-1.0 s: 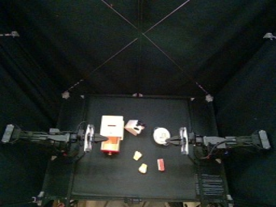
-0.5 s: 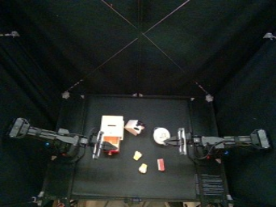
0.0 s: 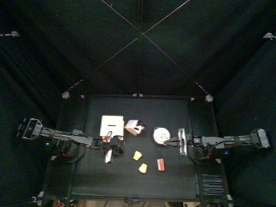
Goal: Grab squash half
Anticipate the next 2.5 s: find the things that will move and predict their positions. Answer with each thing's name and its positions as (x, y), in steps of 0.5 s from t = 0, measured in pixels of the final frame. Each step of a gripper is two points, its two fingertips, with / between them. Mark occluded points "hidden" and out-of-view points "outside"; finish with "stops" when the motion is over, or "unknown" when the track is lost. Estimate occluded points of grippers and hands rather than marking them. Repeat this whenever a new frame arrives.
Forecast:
left gripper: (123, 153)/(123, 151) (129, 157)/(129, 151) (135, 159)/(130, 151) (139, 160)/(132, 151) (141, 160)/(134, 152) (140, 159)/(135, 153)
right gripper: (164, 142)/(164, 143) (165, 144)/(165, 145) (167, 144)/(167, 145) (169, 145)/(169, 146) stops

